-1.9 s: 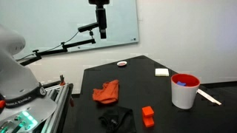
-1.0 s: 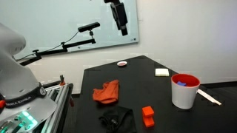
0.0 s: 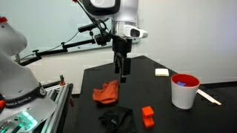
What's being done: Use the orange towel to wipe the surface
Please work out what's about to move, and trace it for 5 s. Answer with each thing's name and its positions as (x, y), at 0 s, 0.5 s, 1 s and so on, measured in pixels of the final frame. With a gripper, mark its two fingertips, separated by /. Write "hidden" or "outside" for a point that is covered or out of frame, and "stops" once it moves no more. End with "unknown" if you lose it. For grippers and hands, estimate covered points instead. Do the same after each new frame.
orange towel: (107, 93) (107, 93) (107, 93) (107, 93) (107, 93) (107, 93) (110, 93) (117, 92) (127, 91) (121, 93) (111, 94)
gripper: (123, 82)/(117, 74) (123, 86)/(115, 78) (111, 97)/(100, 89) (118, 92)/(103, 88) (116, 88)/(102, 85) (114, 90)/(102, 88) (111, 93)/(108, 93) (122, 89)/(121, 89) (130, 89)/(129, 89) (126, 93)/(125, 93) (114, 95)/(113, 95)

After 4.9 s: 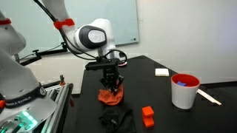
orange towel: (111, 95) (110, 94) (122, 88) (140, 79) (148, 82) (144, 86) (136, 87) (135, 88) (139, 84) (142, 76) (135, 77)
gripper: (116, 95)/(114, 95) (113, 93)/(112, 94) (124, 86)/(123, 86) (140, 76)/(139, 76) (152, 80)/(151, 80) (146, 86)/(145, 86) (137, 89)/(136, 88) (136, 90)/(135, 90) (145, 81)/(144, 81) (145, 73)/(144, 73) (136, 77)/(135, 76)

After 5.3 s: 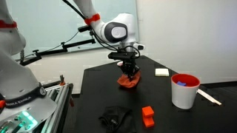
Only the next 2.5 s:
orange towel: (129, 79) (123, 83) (121, 87) stops
gripper: (131, 81)/(130, 81) (125, 85)/(124, 85) (124, 89)/(123, 89) (125, 89)/(124, 89) (130, 62)/(122, 60) (136, 25)/(124, 26)

